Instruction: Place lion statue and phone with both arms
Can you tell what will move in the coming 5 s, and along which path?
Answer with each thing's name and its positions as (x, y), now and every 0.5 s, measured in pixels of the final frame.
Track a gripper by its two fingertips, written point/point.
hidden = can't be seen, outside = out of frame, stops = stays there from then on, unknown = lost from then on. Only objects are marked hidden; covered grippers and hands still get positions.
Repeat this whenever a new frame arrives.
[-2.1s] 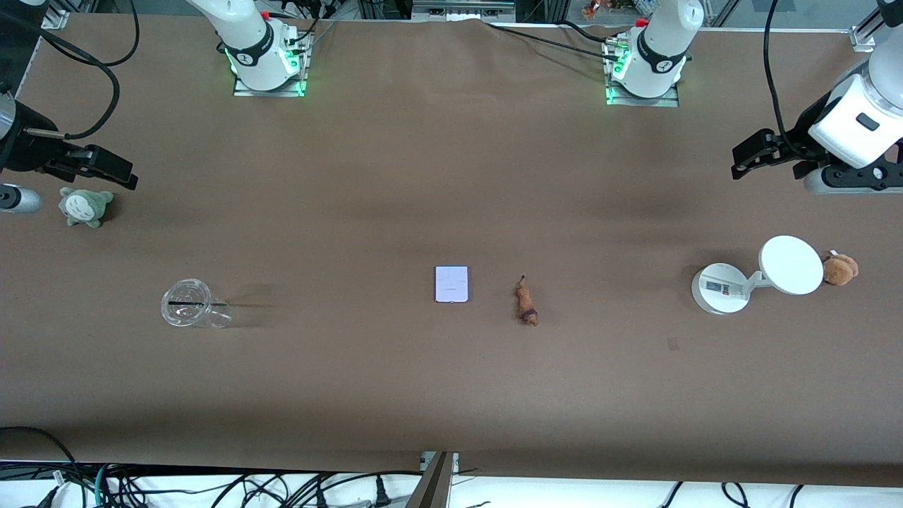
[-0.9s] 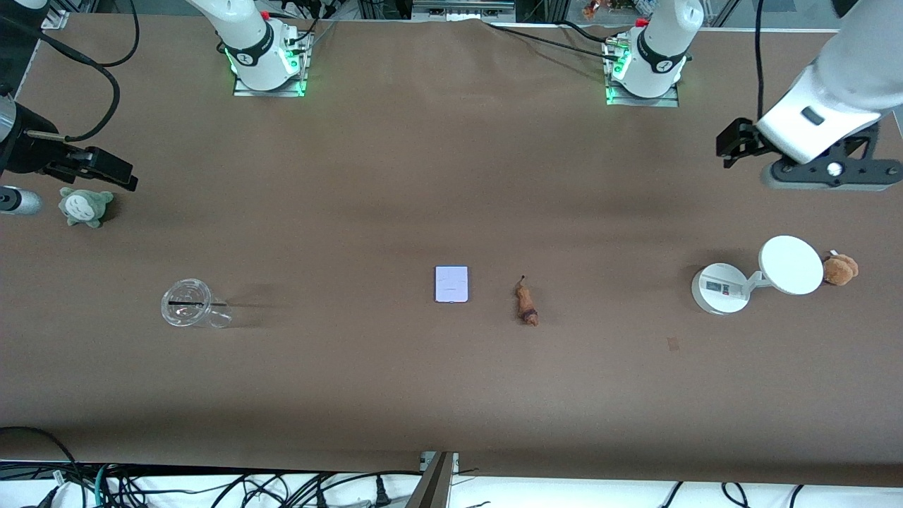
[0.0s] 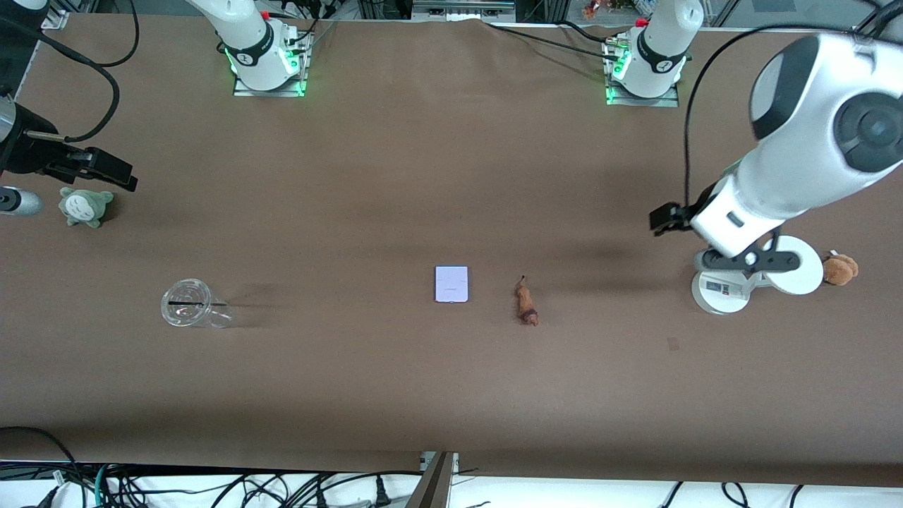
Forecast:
brown lion statue: (526, 302) (526, 302) (526, 302) hidden hidden hidden hidden hidden (648, 299) (652, 296) (657, 292)
robot's left gripper: (657, 229)/(709, 231) (580, 277)/(624, 272) (531, 297)/(571, 291) (500, 304)/(537, 300) (508, 309)/(544, 307) (522, 315)/(537, 314) (565, 338)/(580, 337) (602, 323)/(617, 322) (629, 307)/(644, 307) (653, 304)/(668, 304) (648, 301)/(665, 301)
robot's right gripper: (76, 179)/(132, 186) (76, 179)/(132, 186) (74, 180)/(130, 187) (78, 182)/(133, 190) (98, 195)/(152, 201) (157, 229)/(209, 231) (269, 275)/(315, 274) (379, 291)/(419, 292) (415, 283)/(452, 284) (428, 287)/(466, 287) (433, 291)/(469, 290)

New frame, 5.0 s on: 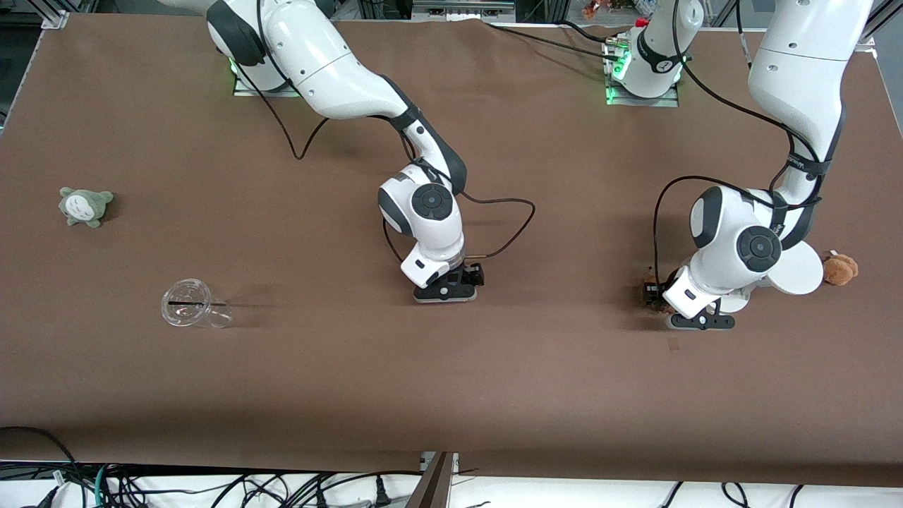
lavender folded phone: hidden hidden hidden (315, 322) (299, 319) (278, 316) (269, 316) stops
robot's left gripper: (647, 301)/(666, 301) (641, 300)/(678, 302) (656, 285)/(699, 286) (712, 229)/(766, 225) (747, 170)/(806, 162) (756, 159)/(814, 149) (771, 147)/(826, 137) (767, 147)/(823, 137) (755, 163)/(809, 154) (757, 176)/(810, 168) (754, 171)/(810, 170)
robot's right gripper: (433, 292)/(470, 290) (437, 295)/(468, 294) (387, 315)/(420, 315) (311, 334)/(344, 330) (262, 321)/(294, 320) (251, 319)/(284, 319) (250, 325)/(282, 325) (246, 326)/(279, 326) (246, 330)/(287, 328) (218, 315)/(266, 312) (138, 250)/(194, 252)

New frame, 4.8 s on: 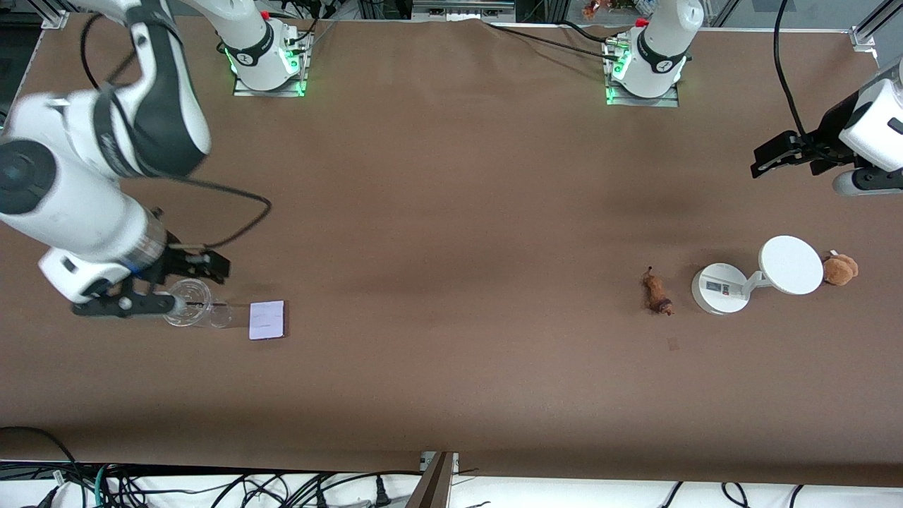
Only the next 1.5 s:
robot's right gripper: (166, 280)/(219, 279) (102, 207)/(159, 211) (60, 152)/(118, 158) (73, 159)/(130, 165)

